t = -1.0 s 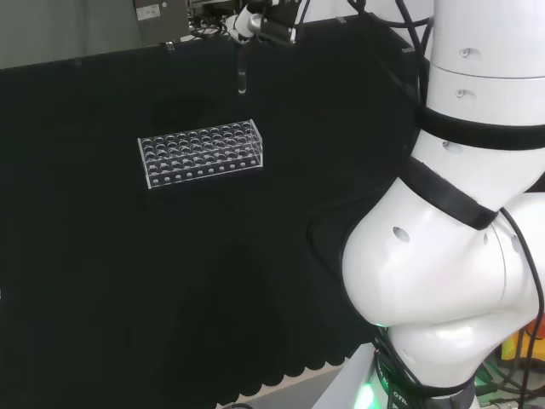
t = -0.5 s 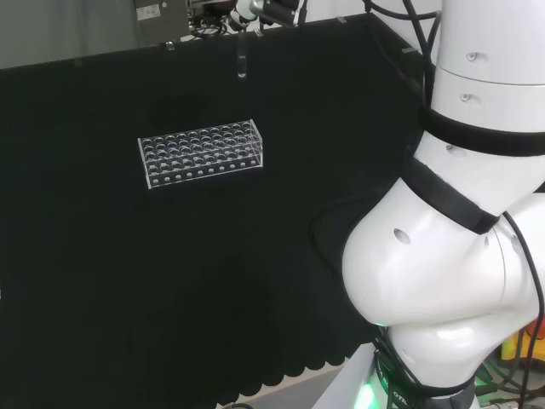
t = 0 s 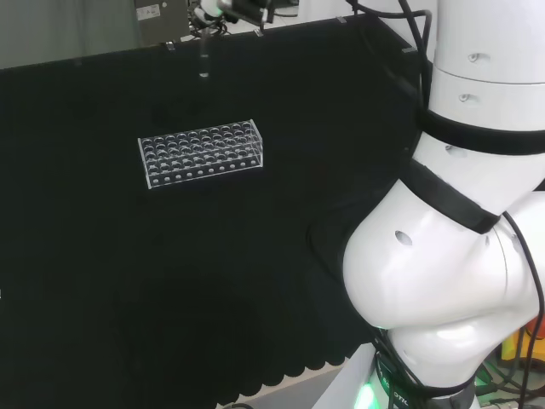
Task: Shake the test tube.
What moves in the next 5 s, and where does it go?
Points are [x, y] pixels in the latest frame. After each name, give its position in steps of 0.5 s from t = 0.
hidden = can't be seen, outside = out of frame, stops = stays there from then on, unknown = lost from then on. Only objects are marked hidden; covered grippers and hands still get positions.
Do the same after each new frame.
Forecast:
clear glass test tube: [204, 49] [181, 49] [251, 48] [311, 46] [295, 46] [227, 54] [198, 58] [242, 58] [263, 54] [278, 50] [271, 52]
robot's hand: [211, 21] [189, 19] [249, 25] [321, 20] [304, 18] [228, 29] [187, 29] [246, 31] [307, 23] [269, 23] [193, 26]

